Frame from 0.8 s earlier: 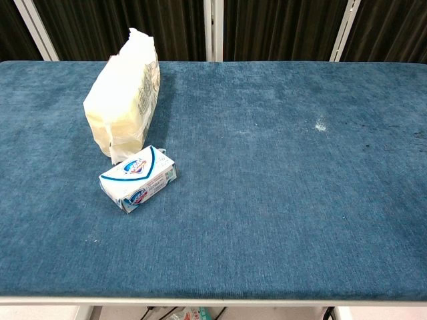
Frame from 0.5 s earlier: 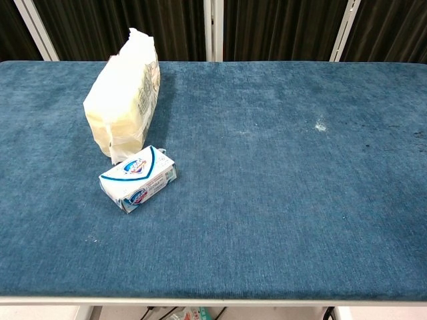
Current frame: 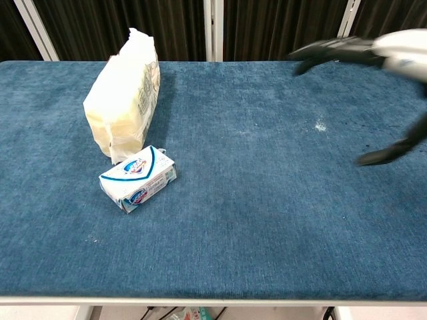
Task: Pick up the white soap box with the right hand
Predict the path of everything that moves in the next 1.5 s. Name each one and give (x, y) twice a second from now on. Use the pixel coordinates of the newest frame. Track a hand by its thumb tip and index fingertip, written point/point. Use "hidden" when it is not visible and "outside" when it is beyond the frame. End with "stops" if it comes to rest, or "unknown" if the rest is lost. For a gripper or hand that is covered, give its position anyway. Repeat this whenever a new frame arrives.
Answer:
white soap box: (138, 179) (138, 179) (137, 172) (165, 69)
right robot hand: (357, 161)/(288, 57) (200, 196)/(121, 134) (157, 192)/(108, 156) (176, 101)/(140, 39)

